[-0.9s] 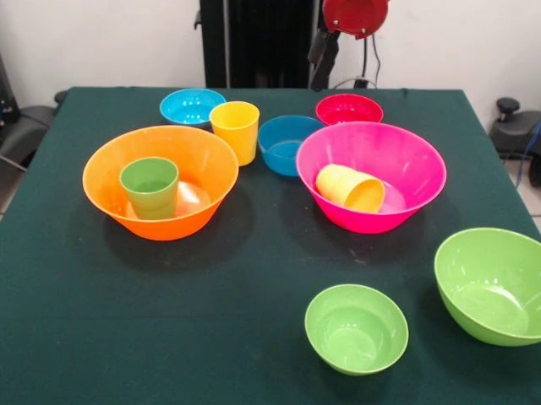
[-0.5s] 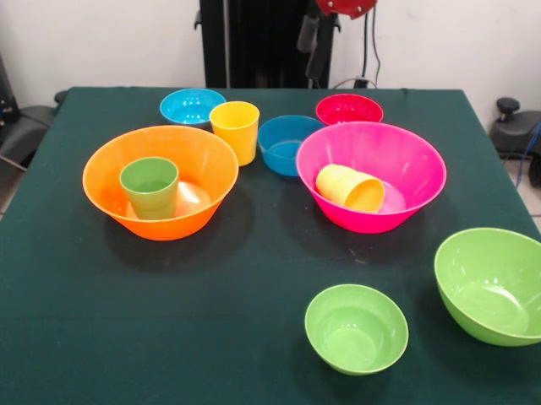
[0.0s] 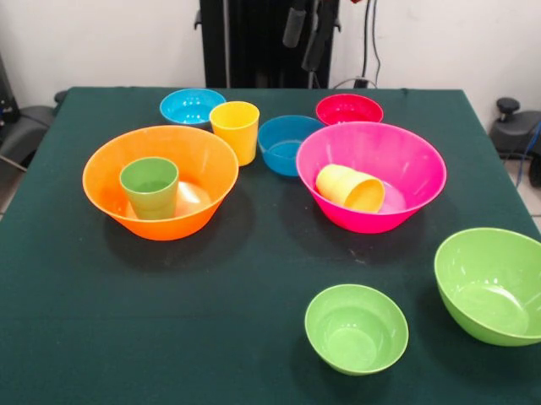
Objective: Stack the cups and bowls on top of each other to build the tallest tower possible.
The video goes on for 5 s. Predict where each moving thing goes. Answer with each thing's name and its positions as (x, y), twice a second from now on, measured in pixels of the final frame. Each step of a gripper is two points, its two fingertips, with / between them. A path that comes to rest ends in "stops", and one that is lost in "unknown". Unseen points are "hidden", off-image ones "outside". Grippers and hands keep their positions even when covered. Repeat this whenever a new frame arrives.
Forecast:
gripper: (303, 69)/(288, 50) (326, 74)/(307, 56) (336, 82)/(316, 63) (340, 86)/(320, 68) (356, 107)/(335, 87) (376, 145)/(353, 123) (383, 175)/(360, 152) (391, 188)/(367, 164) (400, 205)/(375, 180) (394, 224)/(371, 199) (395, 237)/(372, 212)

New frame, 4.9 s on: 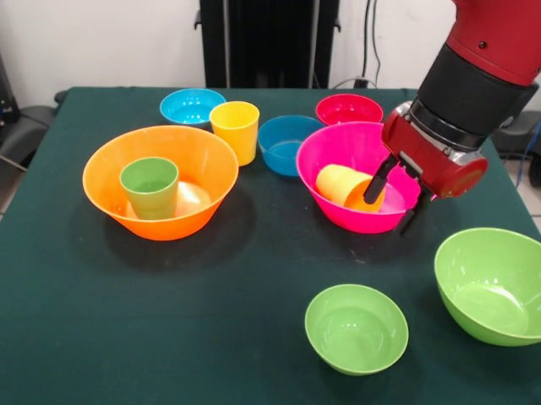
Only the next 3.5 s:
gripper: (395, 234)/(372, 210) (394, 242)/(370, 217) (382, 249)/(359, 226) (362, 244)/(341, 221) (375, 222)/(355, 200) (419, 192)/(398, 170) (416, 189)/(395, 167) (388, 210)/(368, 188)

